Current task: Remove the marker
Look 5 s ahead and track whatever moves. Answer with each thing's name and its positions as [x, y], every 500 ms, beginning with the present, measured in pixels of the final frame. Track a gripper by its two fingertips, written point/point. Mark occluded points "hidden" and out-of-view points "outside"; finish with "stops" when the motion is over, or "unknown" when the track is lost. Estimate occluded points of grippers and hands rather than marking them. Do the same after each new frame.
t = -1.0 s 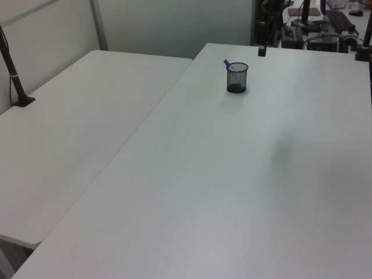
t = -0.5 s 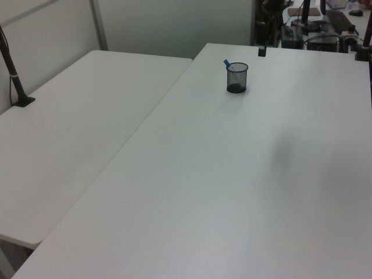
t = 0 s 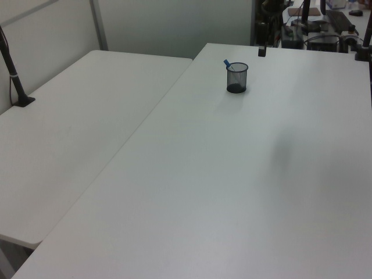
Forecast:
blue and white marker: [234, 75] [234, 75] [234, 75] [234, 75] [234, 75] [235, 72] [234, 55] [234, 58] [232, 83] [231, 99] [226, 116]
gripper: [270, 45]/[262, 56] [263, 40]/[253, 50] [248, 46]/[235, 55] [236, 54]/[225, 63] [230, 61]/[222, 67] [228, 62]/[226, 64] [226, 37]/[224, 39] [226, 45]/[224, 47] [220, 73]/[218, 75] [219, 94]/[217, 96] [215, 89]/[210, 98]

